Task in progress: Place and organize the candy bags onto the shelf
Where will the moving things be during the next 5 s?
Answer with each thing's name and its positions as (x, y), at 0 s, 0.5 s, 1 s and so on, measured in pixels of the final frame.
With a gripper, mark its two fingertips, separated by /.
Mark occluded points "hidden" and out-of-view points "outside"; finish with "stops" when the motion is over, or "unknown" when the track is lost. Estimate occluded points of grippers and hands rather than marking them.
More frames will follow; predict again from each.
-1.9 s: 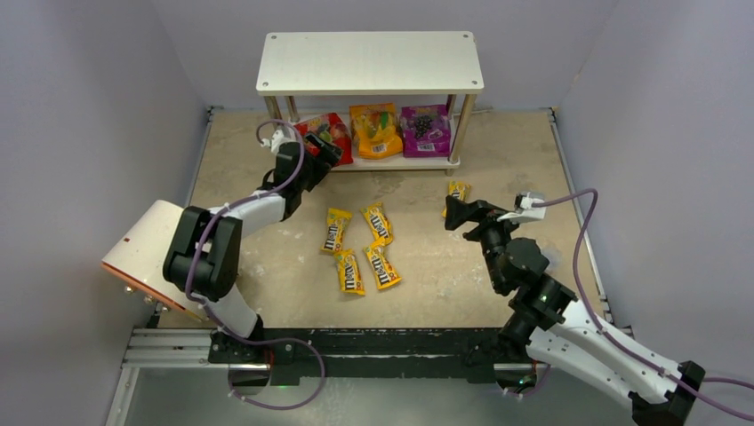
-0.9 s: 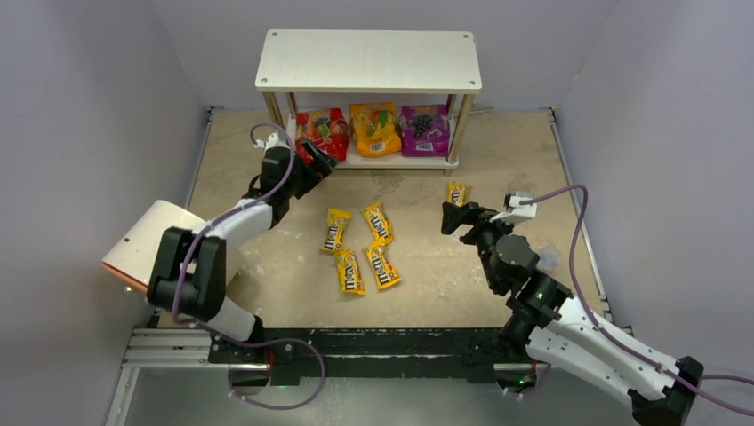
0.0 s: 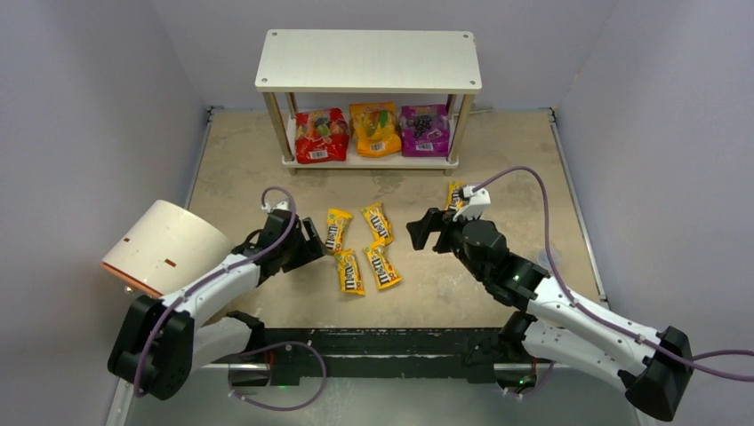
yellow M&M's bag: (336, 231) (335, 230) (332, 226) (325, 177) (321, 75) (312, 49) (298, 49) (292, 50) (288, 54) stops
robot's left gripper: (304, 259)/(326, 250) (318, 247)/(331, 241) (326, 239)/(331, 237) (322, 214)/(324, 214) (315, 84)/(318, 85) (306, 64)/(309, 64) (291, 61)/(294, 62) (277, 55)/(295, 60) (264, 56)/(288, 61) (256, 60)/(282, 66) (250, 75)/(289, 74)

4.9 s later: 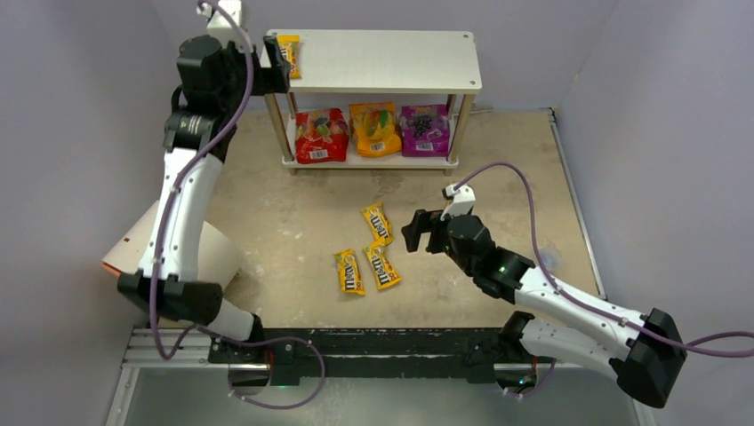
yellow M&M's bag: (349, 272) (349, 272) (349, 272) (349, 272) (353, 273) (360, 264) (372, 265) (380, 273) (384, 275) (384, 258) (385, 215)
robot's left gripper: (250, 62)/(288, 63) (284, 208)/(310, 201) (323, 256)/(342, 247) (334, 259)/(349, 253) (345, 257)/(350, 256) (354, 251)/(356, 251) (373, 244)/(374, 245) (387, 265)/(387, 267) (387, 265)/(386, 272) (370, 232)/(379, 256) (364, 222)/(375, 243)
robot's right gripper: (404, 227)/(436, 222) (388, 237)/(416, 225) (388, 238)/(416, 227) (390, 239)/(418, 228) (390, 239)/(419, 229) (389, 241)/(417, 226) (367, 255)/(385, 232) (379, 278)/(382, 260) (385, 277)/(385, 277) (389, 248)/(389, 248) (400, 210)/(400, 210)

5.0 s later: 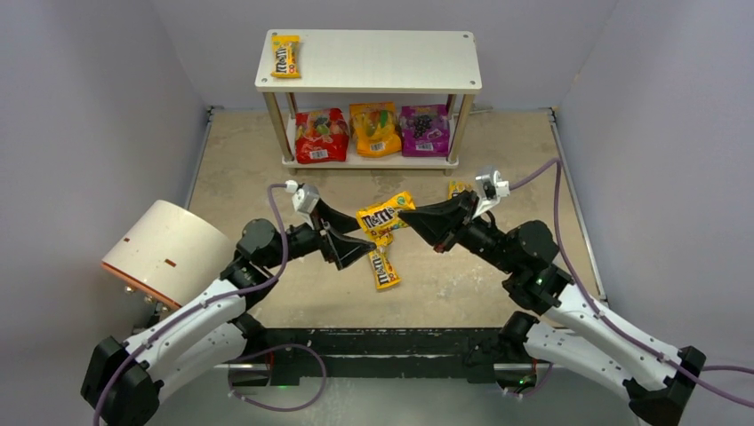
yellow M&M's bag: (385, 214) (381, 219) (380, 216) (365, 155) (338, 59) (329, 54) stops
robot's left gripper: (364, 222)/(375, 243) (370, 227)/(370, 244) (368, 233)/(368, 235) (354, 171)/(355, 171) (336, 73)/(337, 72) (322, 57)/(323, 55) (323, 66)/(324, 64) (318, 66)/(324, 61) (311, 68)/(326, 54) (302, 71)/(321, 54) (298, 45)/(328, 29)
robot's right gripper: (400, 210)/(400, 210) (396, 215)/(396, 215) (397, 217)/(397, 216) (426, 203)/(452, 194) (439, 207)/(470, 203) (441, 213)/(475, 208) stops

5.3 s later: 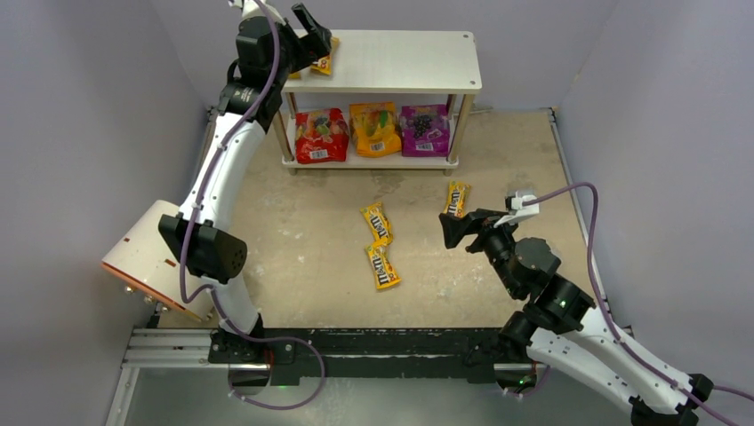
yellow M&M's bag: (382, 266) (382, 266) (382, 266) (382, 266) (382, 266) (382, 266) (382, 266) (382, 266) (379, 265) (385, 236) (379, 140)
robot's left gripper: (295, 47)/(328, 32) (297, 55)/(329, 41) (301, 59)/(333, 45) (302, 62)/(334, 50) (303, 62)/(335, 51) (300, 66)/(333, 57) (296, 161)/(322, 157) (316, 219)/(339, 213) stops
robot's right gripper: (441, 213)/(475, 208) (441, 213)/(475, 208) (441, 213)/(475, 208) (439, 214)/(473, 208) (438, 214)/(473, 209) (437, 216)/(471, 209) (406, 237)/(436, 226) (390, 276)/(410, 268) (390, 276)/(395, 274) (386, 253)/(386, 253) (380, 154)/(380, 154)

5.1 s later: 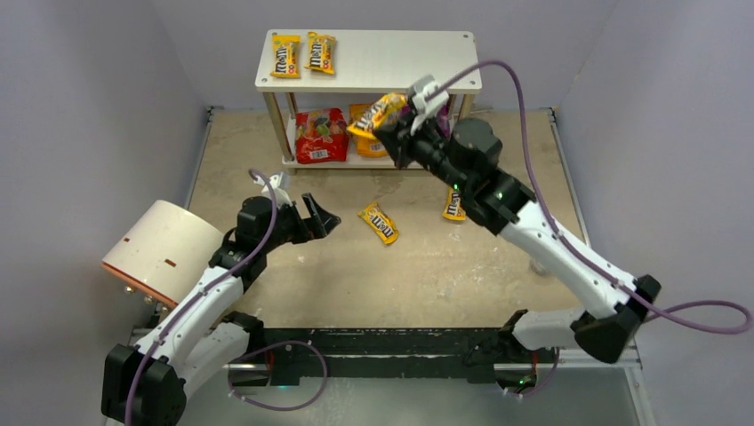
yellow M&M's bag: (377, 117) (376, 65) (361, 62) (365, 59) (363, 57) (363, 56) (363, 56) (363, 56) (362, 56) stops
robot's right gripper: (376, 127)/(376, 127) (370, 63)/(370, 63) (362, 78)/(362, 78) (375, 75)/(384, 68) (373, 70)/(389, 63) (375, 51)/(390, 50) (375, 46)/(382, 47) (367, 46)/(372, 47) (361, 46)/(366, 47) (361, 48)/(367, 49) (360, 59)/(367, 60)

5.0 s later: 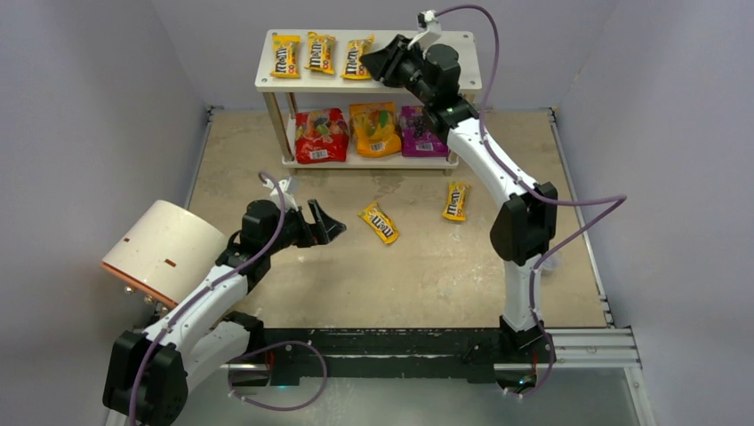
robot's right gripper: (361, 58)/(367, 59) (361, 63)/(370, 64) (364, 67)/(378, 66) (356, 71)/(370, 68) (361, 70)/(374, 68) (365, 89)/(394, 82) (398, 181)/(425, 167) (392, 237)/(407, 233) (388, 228)/(399, 224) (387, 223)/(393, 221) (385, 224)/(391, 222)

